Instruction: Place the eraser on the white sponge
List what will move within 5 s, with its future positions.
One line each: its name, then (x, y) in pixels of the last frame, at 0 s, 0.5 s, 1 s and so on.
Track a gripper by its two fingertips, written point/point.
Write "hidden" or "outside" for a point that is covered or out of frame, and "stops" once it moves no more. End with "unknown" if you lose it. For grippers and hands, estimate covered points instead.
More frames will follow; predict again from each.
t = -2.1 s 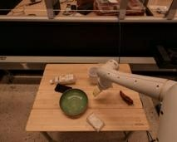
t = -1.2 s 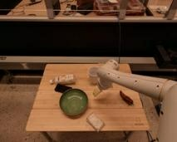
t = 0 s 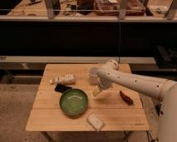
robot's right gripper: (109, 88)/(95, 95) (108, 85)/(93, 92) (97, 73)/(83, 79) (97, 72)/(83, 79) (97, 70)/(83, 76) (92, 66)/(78, 72) (73, 79)/(62, 88) (69, 81)/(58, 91) (67, 82)/(57, 91) (64, 78)/(54, 87) (64, 77)/(54, 85)

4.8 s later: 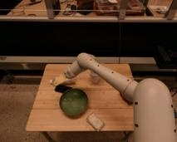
robot's right gripper: (64, 77)/(55, 85) (63, 79)/(53, 87) (63, 81)/(53, 91) (62, 83)/(52, 93) (65, 83)/(56, 95) (65, 84)/(56, 95) (67, 83)/(57, 95) (66, 83)/(57, 95) (65, 86)/(56, 97) (62, 89)/(59, 93) (62, 86)/(62, 87)

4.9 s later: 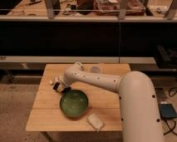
black eraser: (62, 88) (67, 81) (70, 80) (73, 82) (80, 88) (87, 94) (91, 97) (93, 99) (96, 108) (95, 118) (94, 123)
robot's right gripper: (62, 87)/(61, 88) (66, 81)/(65, 82) (69, 79)/(69, 80) (71, 82)/(71, 82) (79, 89)/(79, 90) (88, 95)/(87, 95) (91, 97)/(90, 98) (91, 99)/(91, 100) (96, 107)/(96, 108) (93, 121)/(93, 122) (94, 123)/(93, 124)

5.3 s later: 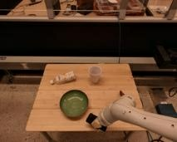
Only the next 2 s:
black eraser: (97, 122) (96, 121) (96, 119) (94, 120) (95, 121)
robot's right gripper: (95, 122)/(95, 123) (95, 120)/(95, 121) (97, 114)/(91, 122) (99, 111)/(87, 126) (100, 110)/(89, 126)

